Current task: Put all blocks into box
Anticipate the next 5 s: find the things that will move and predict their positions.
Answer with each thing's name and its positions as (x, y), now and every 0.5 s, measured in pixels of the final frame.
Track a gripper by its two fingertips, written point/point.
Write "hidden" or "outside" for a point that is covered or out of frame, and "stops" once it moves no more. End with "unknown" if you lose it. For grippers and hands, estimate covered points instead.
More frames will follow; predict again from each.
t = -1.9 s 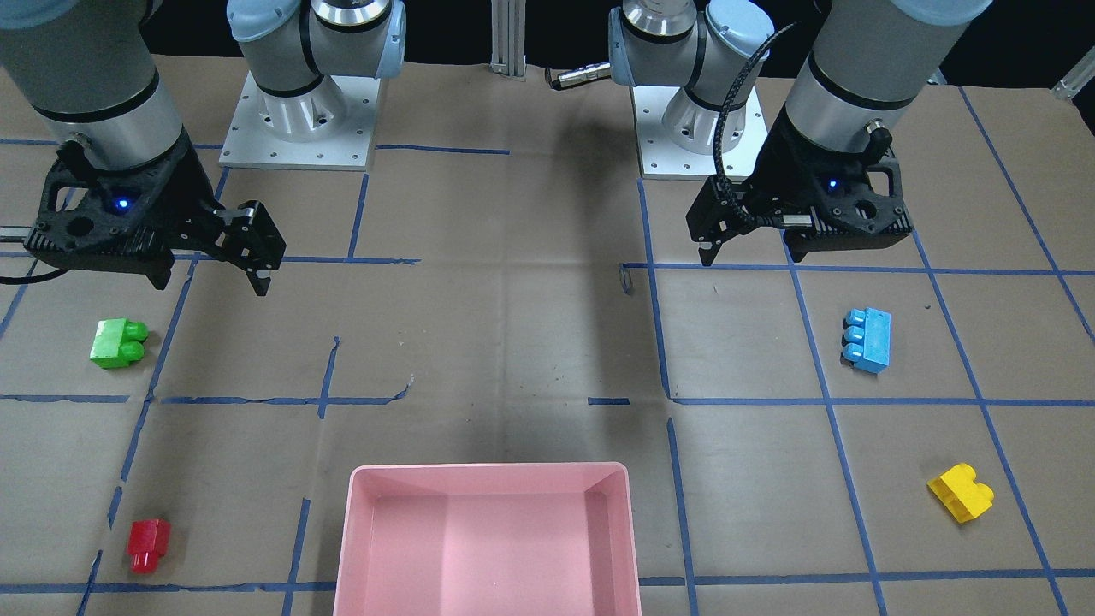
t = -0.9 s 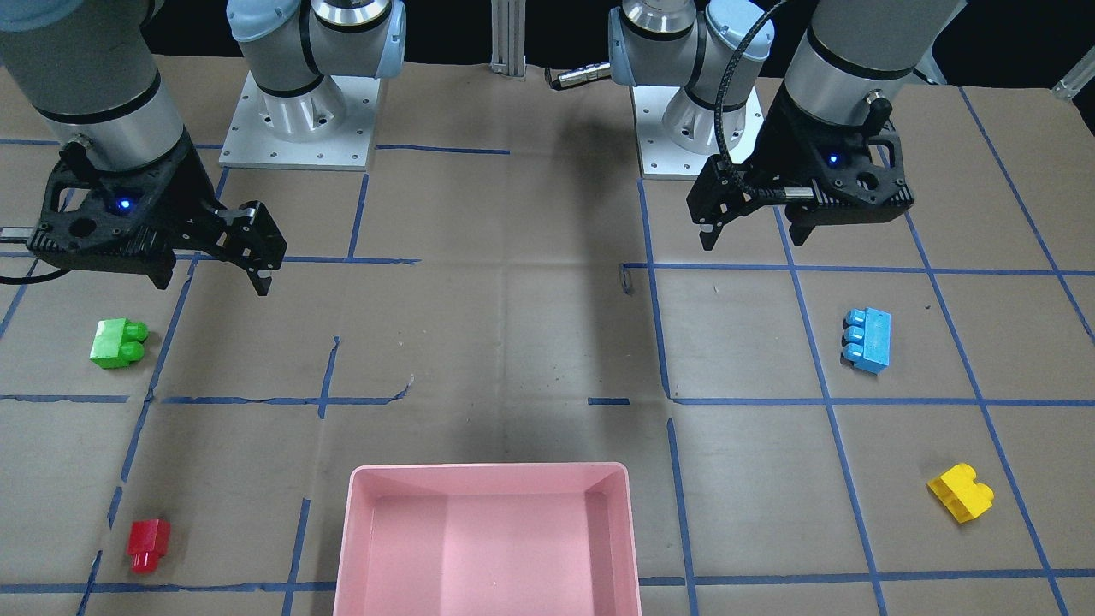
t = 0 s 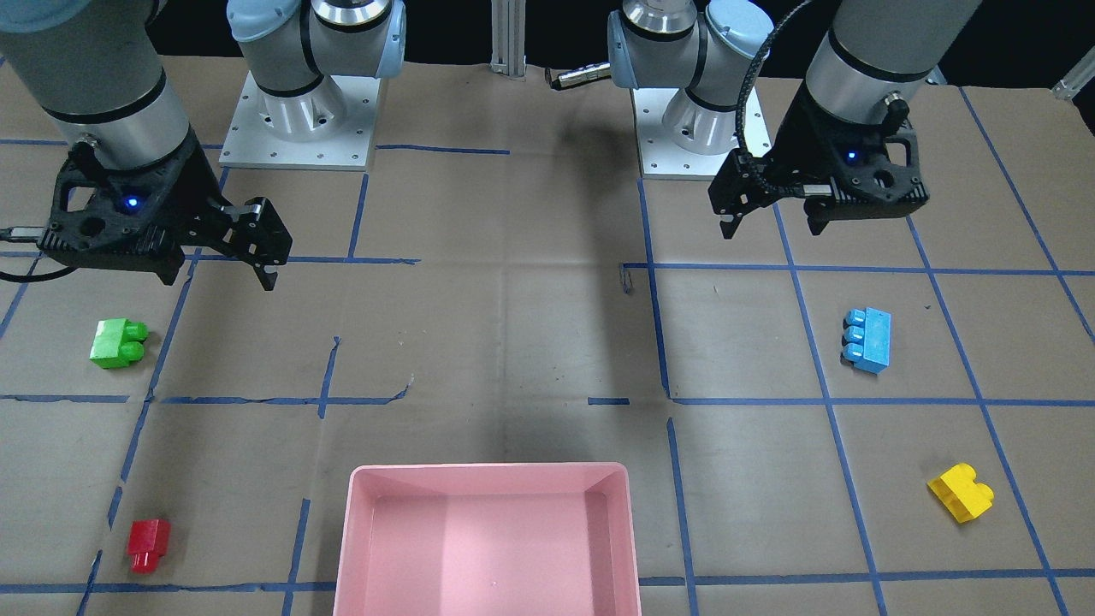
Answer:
green block: (118, 344) (118, 344) (118, 344) (118, 344) (118, 344) (118, 345) (118, 347) (114, 346) (108, 343) (166, 394) (257, 474)
robot's left gripper: (814, 232)/(734, 235) (967, 239)/(888, 229) (1007, 259)/(935, 235) (948, 297)/(885, 274) (914, 333)/(857, 312) (894, 348)/(839, 330) (895, 363)/(840, 346) (893, 364)/(839, 348) (883, 366)/(838, 351) (873, 363)/(842, 353) (867, 360)/(848, 354)
robot's right gripper: (271, 284)/(181, 279) (293, 281)/(209, 278) (217, 282)/(128, 282) (100, 301)/(15, 303) (136, 333)/(64, 337) (151, 340)/(84, 344) (156, 341)/(91, 345) (154, 341)/(91, 345) (142, 341)/(100, 343) (104, 347)/(56, 354) (119, 421)/(56, 445)

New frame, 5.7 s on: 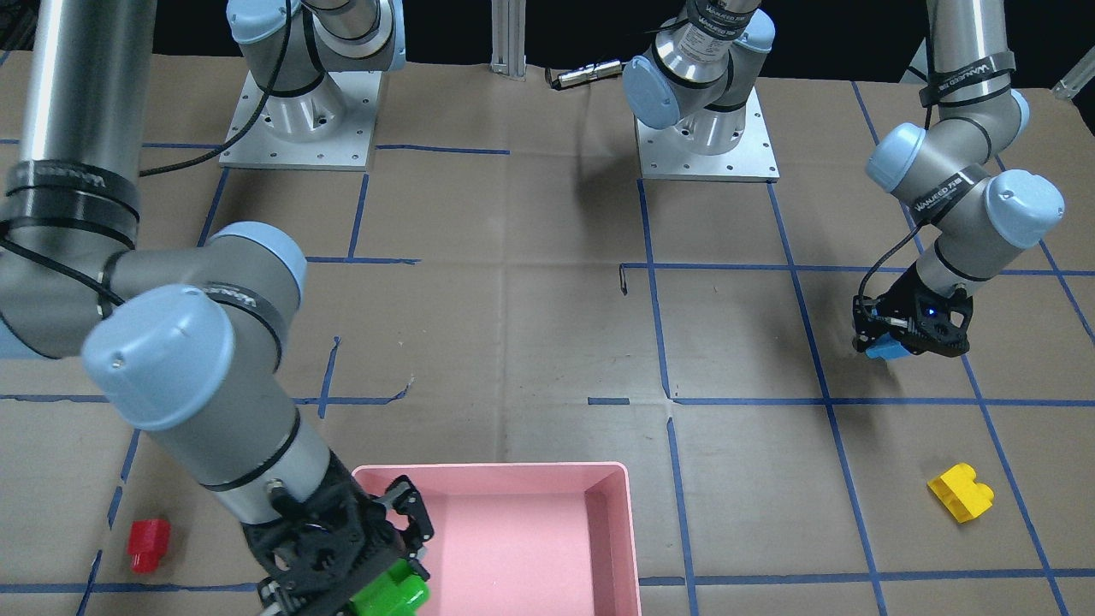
green block: (392, 592) (442, 595) (462, 595) stops
blue block: (888, 342) (922, 352) (867, 392) (753, 451) (642, 509) (549, 563) (527, 584) (526, 595) stops
robot's left gripper: (868, 351)/(859, 348) (900, 357)/(890, 354) (901, 396)/(890, 393) (803, 498)/(790, 497) (624, 550)/(611, 551) (550, 598)/(535, 599) (571, 604)/(501, 608) (665, 592)/(577, 599) (900, 581)/(821, 590) (1054, 544)/(994, 568) (1033, 485)/(994, 527)
robot's right gripper: (417, 569)/(363, 612) (493, 552)/(438, 598) (487, 537)/(414, 595) (293, 515)/(199, 562) (148, 481)/(50, 503) (168, 505)/(84, 520) (176, 517)/(100, 529) (178, 526)/(106, 535) (179, 529)/(119, 535) (177, 527)/(133, 531) (164, 532)/(136, 535)

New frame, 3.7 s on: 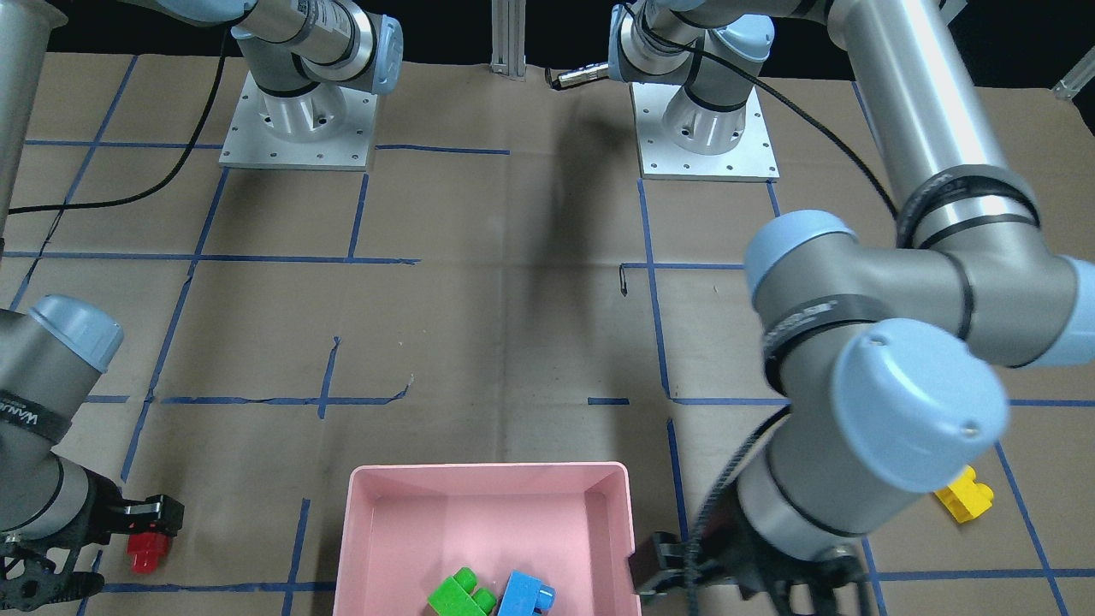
red block: (147, 548) (144, 550) (141, 552) (149, 557) (196, 568) (273, 572) (382, 569) (487, 566) (513, 552) (540, 538) (541, 537)
yellow block: (962, 493) (962, 493) (962, 493) (961, 493) (960, 492) (960, 492) (959, 493) (958, 495) (962, 497) (965, 500) (804, 526)
robot's left gripper: (733, 590)/(646, 596) (964, 574)/(891, 587) (1063, 524)/(1010, 556) (1020, 478)/(983, 521) (999, 471)/(967, 513) (980, 474)/(950, 515) (972, 476)/(945, 510) (970, 479)/(949, 506) (1004, 483)/(979, 508) (985, 488)/(941, 505) (823, 512)/(767, 517)
robot's right gripper: (177, 528)/(111, 536) (180, 528)/(121, 534) (174, 526)/(139, 530) (157, 540)/(128, 543) (173, 563)/(139, 569) (353, 540)/(318, 548) (472, 542)/(438, 551) (496, 540)/(437, 556) (505, 531)/(418, 556) (439, 483)/(345, 507) (383, 275)/(288, 286)

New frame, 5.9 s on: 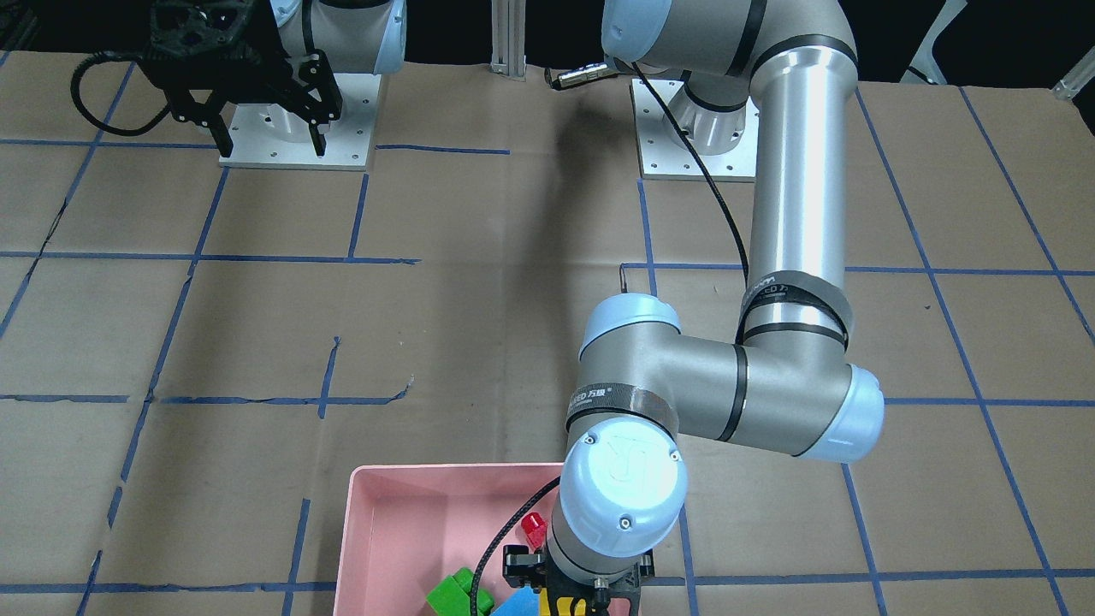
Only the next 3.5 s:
robot's left gripper: (596, 583)/(543, 584) outside (670, 593)/(578, 595) (758, 476)/(664, 475) (765, 318)/(674, 315) (762, 260)/(681, 256) (775, 248)/(697, 245) (776, 248)/(698, 245)
robot's right gripper: (320, 156)/(235, 157) (304, 140)/(211, 142) (304, 176)/(213, 178) (312, 221)/(224, 223) (305, 190)/(214, 192) (306, 187)/(215, 188) (309, 191)/(219, 192) (316, 196)/(230, 198)

